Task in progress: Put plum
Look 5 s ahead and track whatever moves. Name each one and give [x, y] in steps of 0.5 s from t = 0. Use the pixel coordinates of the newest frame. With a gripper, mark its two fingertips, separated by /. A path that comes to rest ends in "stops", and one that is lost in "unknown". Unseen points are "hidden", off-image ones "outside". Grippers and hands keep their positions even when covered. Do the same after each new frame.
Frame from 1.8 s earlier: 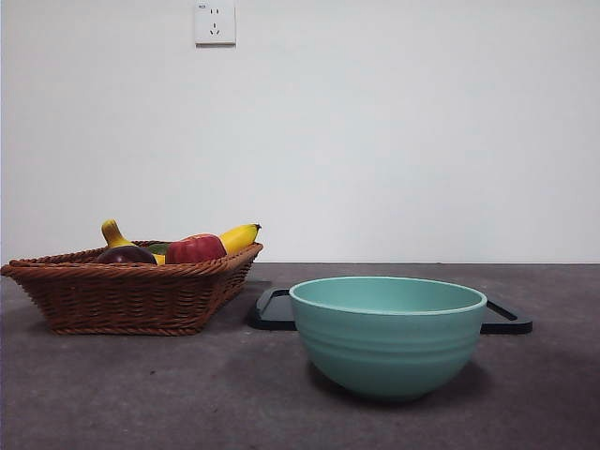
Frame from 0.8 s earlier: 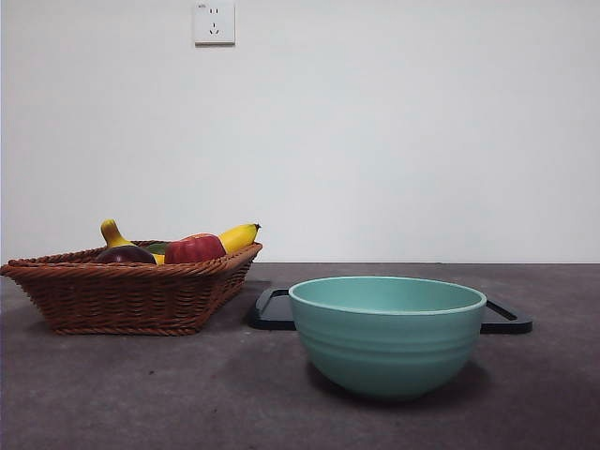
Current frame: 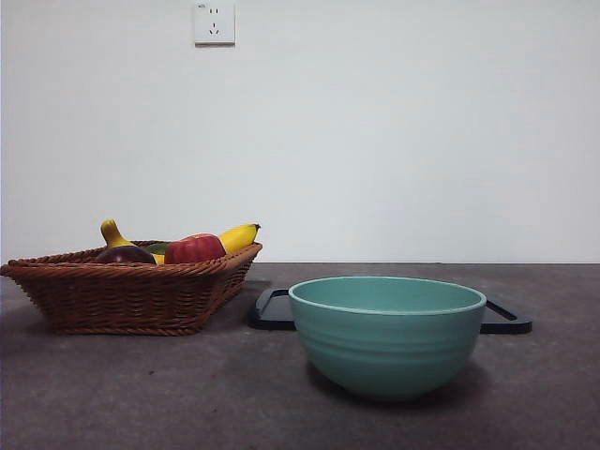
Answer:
dark purple plum: [125, 273] [125, 273] [125, 273] [125, 273] [125, 273] [125, 273] [124, 273] [132, 241] [229, 151] [351, 209] [380, 307]
left gripper: outside outside outside outside [53, 144]/[118, 114] [97, 238]/[157, 226] [101, 278]/[154, 273] [109, 247]/[160, 247] [204, 158]/[263, 157] [324, 215]/[390, 213] [355, 306]/[421, 321]

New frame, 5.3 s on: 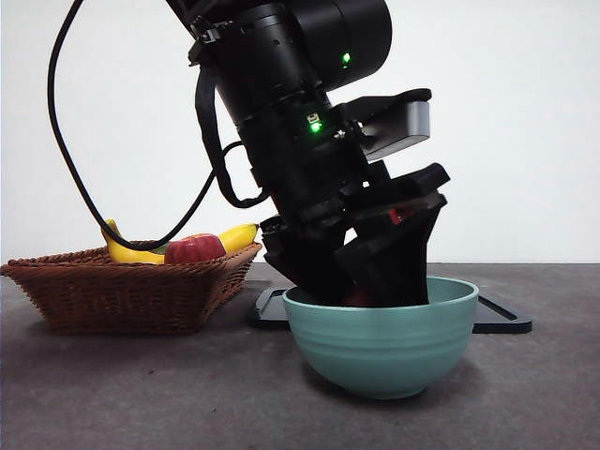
dark purple plum: [380, 323] [389, 323] [389, 323] [389, 323] [389, 323] [389, 323] [389, 323] [386, 290] [379, 238] [380, 246] [377, 270]
teal bowl: [381, 336] [386, 337] [386, 337] [386, 337] [386, 337] [386, 337] [386, 337] [383, 303] [377, 247] [377, 254] [375, 279]
left gripper: [356, 322]/[419, 333] [369, 280]/[440, 291] [248, 63]/[304, 27] [134, 119]/[179, 50] [129, 148]/[168, 59] stops
right gripper: outside outside outside outside outside [453, 215]/[515, 242] [438, 293]/[474, 294] [431, 285]/[446, 283] [420, 232]/[432, 234] [418, 230]/[433, 233] [415, 231]/[443, 235]

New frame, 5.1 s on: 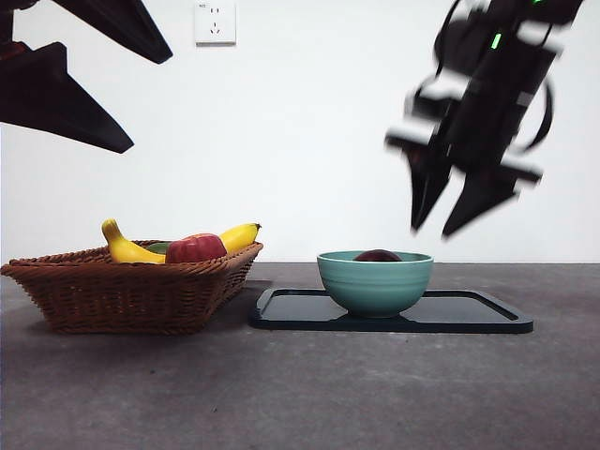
left gripper: [129, 148]/[168, 59] [129, 148]/[168, 59] [129, 148]/[168, 59] [131, 147]/[169, 58] [138, 143]/[175, 53] [240, 83]/[290, 23] [326, 149]/[377, 121] [354, 238]/[406, 226] [358, 262]/[410, 253] [357, 271]/[406, 266] [356, 272]/[402, 271]
right gripper: [414, 232]/[445, 235] [487, 41]/[521, 60] [561, 64]/[592, 95] [564, 77]/[593, 107] [564, 77]/[593, 107] [565, 77]/[594, 107] [575, 84]/[598, 115] [583, 89]/[598, 120] stops

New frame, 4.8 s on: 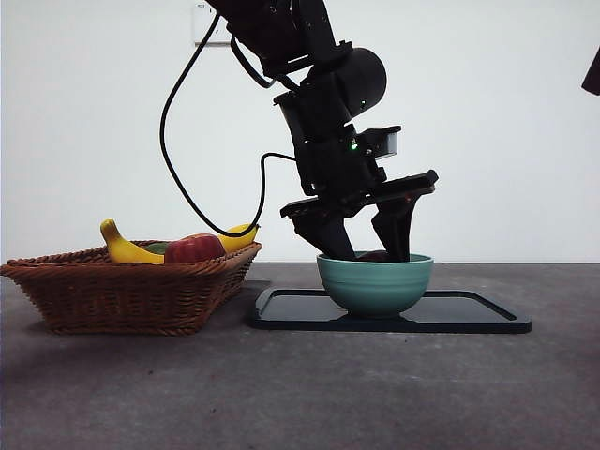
dark purple plum: [377, 275] [339, 203] [236, 8] [128, 21] [101, 199] [114, 268] [125, 272] stops
left gripper: [357, 276]/[404, 273] [355, 270]/[401, 270] outside [101, 21]/[156, 21] [82, 195]/[132, 203] [98, 267]/[145, 269] [108, 275]/[156, 273] [94, 187]/[147, 182] [89, 62]/[131, 3] [49, 69]/[85, 0] [51, 68]/[87, 0]
right gripper: [586, 91]/[598, 122] [586, 91]/[598, 122] [586, 91]/[598, 122] [586, 91]/[598, 122] [586, 91]/[598, 122] [582, 87]/[598, 119] [578, 85]/[598, 117] [577, 85]/[598, 117] [577, 85]/[598, 117] [572, 86]/[598, 118] [543, 89]/[589, 124]

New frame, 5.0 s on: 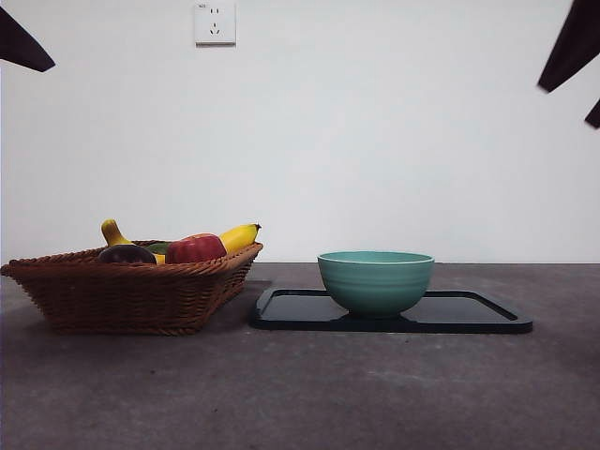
teal bowl: [376, 284] [376, 284] [376, 284] [374, 264] [378, 174] [388, 131] [389, 265] [390, 338] stops
right gripper: [542, 89]/[589, 125] [448, 159]/[495, 174] [410, 257]/[451, 266] [417, 250]/[425, 250] [425, 159]/[434, 161] [441, 115]/[455, 117] [441, 237]/[455, 239] [428, 293]/[460, 297] [442, 178]/[491, 199] [510, 44]/[555, 91] [559, 20]/[591, 68]

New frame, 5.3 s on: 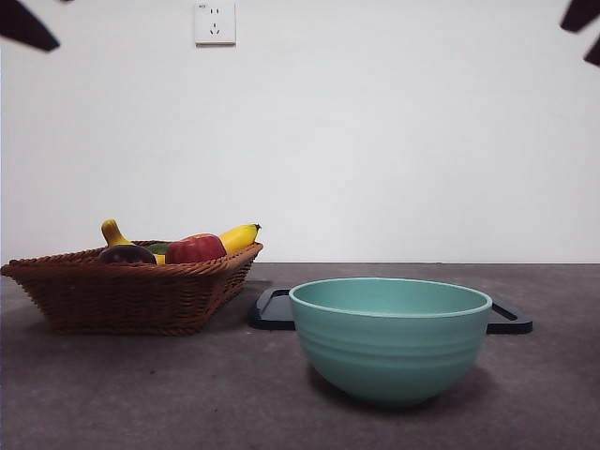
left gripper: [55, 47]/[70, 0] [64, 29]/[70, 17] [65, 28]/[70, 17] outside outside outside outside outside outside outside outside
right gripper: [565, 28]/[587, 61] [572, 41]/[580, 50] stops

